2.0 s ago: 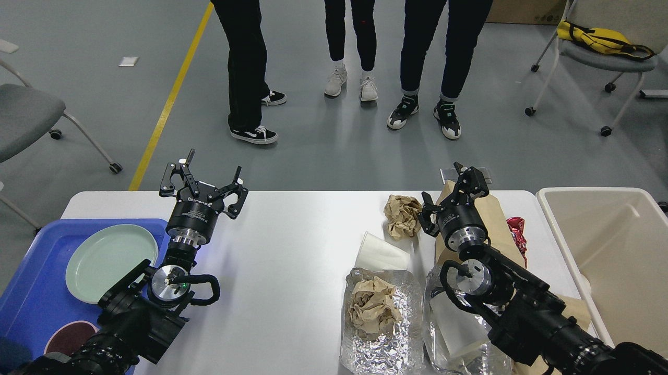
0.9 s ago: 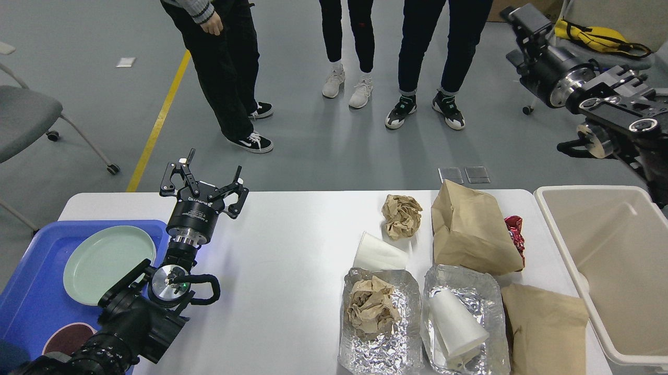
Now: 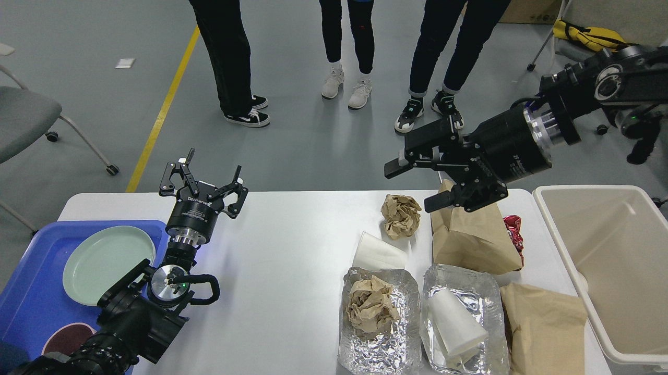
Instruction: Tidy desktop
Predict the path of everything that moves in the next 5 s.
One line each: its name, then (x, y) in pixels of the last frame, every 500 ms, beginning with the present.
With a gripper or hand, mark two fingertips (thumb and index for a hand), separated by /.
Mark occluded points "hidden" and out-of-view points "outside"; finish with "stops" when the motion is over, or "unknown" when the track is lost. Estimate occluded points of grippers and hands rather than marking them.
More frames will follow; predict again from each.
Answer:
flat brown paper bag: (545, 331) (546, 332) (547, 333) (548, 333) (548, 333) (548, 333) (547, 334) (551, 339) (555, 350) (576, 316) (508, 182)
right gripper: (426, 204)/(386, 171) (539, 242)/(476, 231) (537, 249)/(481, 220) (545, 252)/(492, 218) (563, 292)/(512, 255) (575, 348)/(528, 304) (554, 368)/(513, 326) (537, 360)/(524, 339) (537, 363)/(527, 349) (560, 321)/(552, 304) (507, 192)/(521, 152)
hand on the left: outside (239, 8)/(236, 15) (215, 41)/(211, 48) (216, 40)/(212, 47) (253, 11)/(248, 18) outside (282, 4)/(277, 9) (257, 39)/(254, 46) (262, 40)/(258, 46) (270, 11)/(266, 18) outside

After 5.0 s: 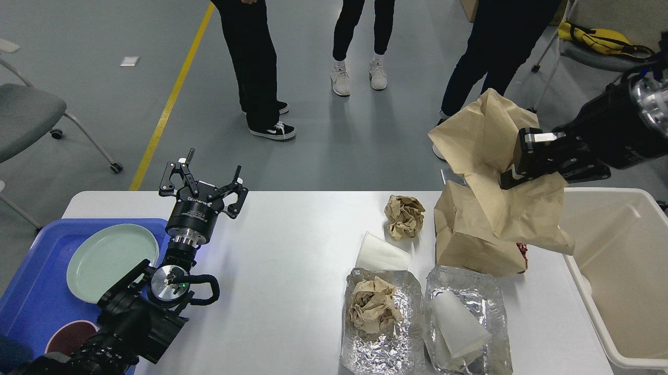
right gripper: (503, 182)/(519, 141) (535, 222)/(544, 181) (573, 268)/(573, 227) (606, 303)/(595, 257) (599, 274)/(566, 206) (549, 221)/(504, 184) (525, 209)/(475, 192) (506, 243)/(479, 227) (487, 242)/(454, 215) (466, 244)/(433, 215) (450, 244)/(421, 223)
hand on the left: outside outside outside (267, 31)/(260, 38) (265, 18)/(259, 26) (265, 13)/(260, 20) (272, 36)/(265, 42) (274, 47)/(267, 53) (280, 19)/(273, 25) outside outside

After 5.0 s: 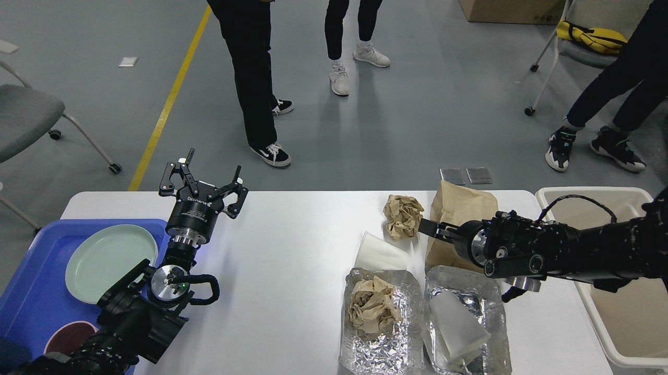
puffy brown paper bag: (463, 230) (464, 230) (465, 232) (472, 235) (485, 243) (480, 240) (494, 220) (525, 198) (634, 210) (654, 255) (628, 283)
white paper cup: (458, 325) (458, 325) (458, 326) (460, 330) (462, 334) stops
crushed red can: hidden (516, 240) (516, 240) (523, 242) (556, 254) stops
right gripper: (449, 244)/(421, 224) (440, 255)/(424, 243) (437, 261)/(423, 247) (440, 268)/(427, 253) (447, 277)/(437, 264) (457, 275)/(454, 264) (486, 240)/(487, 227) (528, 204)/(537, 177) (633, 219)/(629, 198) (652, 292)/(634, 253) (641, 270)/(602, 217)
hand on the left: outside (255, 34)/(251, 41) (230, 38)/(227, 46) (244, 19)/(241, 26) outside outside outside outside outside outside outside

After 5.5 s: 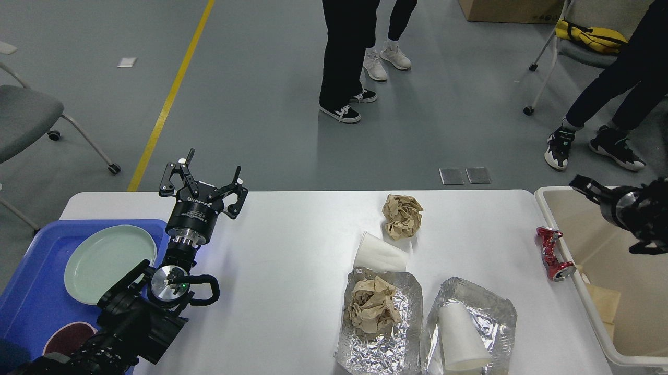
crumpled brown paper ball: (404, 217) (404, 217) (404, 217) (404, 217) (404, 216) (403, 215) (403, 215) (434, 188) (419, 169) (517, 194) (649, 249)
right gripper: (630, 249)/(572, 182) (492, 191)/(445, 169) (443, 231)/(393, 223) (419, 233)/(393, 214) (406, 223)/(389, 204) (408, 224)/(394, 207) (410, 224)/(400, 210) (438, 194)/(431, 180) (435, 160)/(446, 132) (526, 190)/(523, 164) (647, 263)/(638, 251)

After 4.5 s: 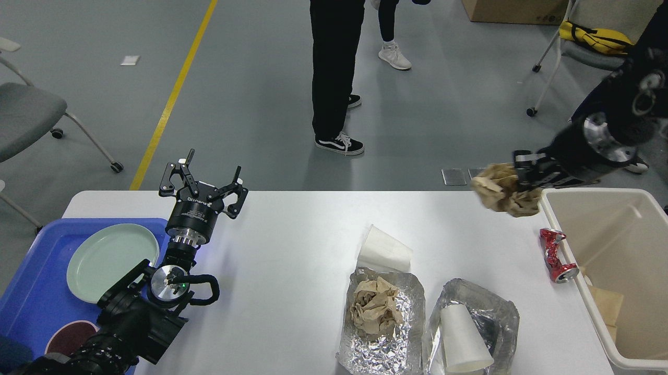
crumpled brown paper ball: (507, 191) (651, 242) hidden hidden hidden hidden hidden hidden hidden hidden hidden
aluminium foil tray: (471, 330) (471, 330) (471, 330) (471, 330) (471, 330) (471, 330) (473, 329) (473, 305) (458, 241) (413, 187) (472, 213)
white paper cup: (463, 337) (463, 337) (463, 337) (463, 337) (463, 337) (463, 337) (468, 335) (473, 308) (463, 239) (409, 175) (461, 218)
right gripper: (518, 185)/(515, 158) (648, 258)/(640, 247) (598, 243)/(575, 224) (542, 190)/(505, 172) (484, 226)/(436, 213) (514, 308)/(483, 294) (511, 324)/(501, 312) (507, 303)/(506, 291) (497, 234)/(498, 216) (453, 168)/(460, 149) (512, 201)/(515, 183)
hand on the left: outside outside outside outside outside outside (310, 45)/(305, 52) (292, 33)/(288, 39) (280, 19)/(275, 26) (272, 23)/(268, 31) (274, 43)/(270, 50)

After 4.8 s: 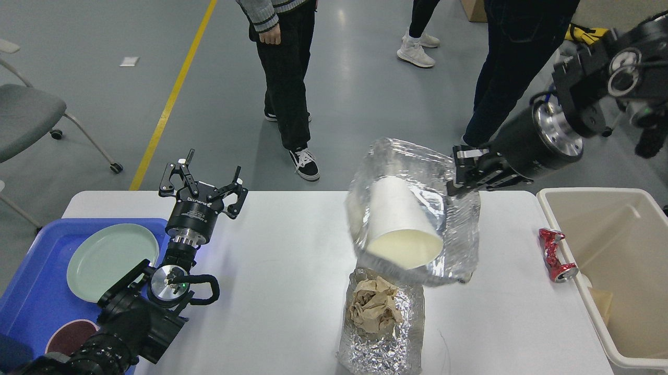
aluminium foil tray: (413, 213) (575, 215) (592, 270) (602, 292) stops
white paper cup: (401, 224) (567, 207) (589, 262) (593, 278) (594, 279) (595, 280) (595, 280) hidden hidden (595, 280) (595, 280)
crushed red can: (556, 254) (556, 254) (547, 253) (543, 253) (543, 253) (543, 253) (543, 253) (543, 253) (540, 253) (544, 240) (544, 236)
right gripper: (450, 193)/(457, 173) (620, 217)/(617, 202) (647, 288)/(634, 240) (642, 273)/(624, 206) (555, 190)/(517, 156) (521, 233)/(473, 216) (539, 263)/(508, 240) (542, 269)/(523, 249) (540, 271)/(525, 255) (549, 250)/(535, 235) (529, 218)/(510, 207)
hand on the left: (280, 37)/(276, 45) (265, 52)/(261, 58) (297, 51)/(293, 58) (335, 44)/(331, 51) (350, 36)/(346, 43) (352, 36)/(348, 43) (333, 64)/(329, 72) (312, 91)/(308, 99) (291, 98)/(287, 106) (321, 102)/(316, 111) (330, 88)/(326, 98)
hand on the right: outside (339, 17)/(342, 30) outside outside (404, 16)/(403, 24) (406, 18)/(405, 26) (398, 39)/(399, 49) (386, 54)/(386, 64) (389, 71)/(394, 81) (421, 87)/(423, 97) (416, 91)/(412, 100)

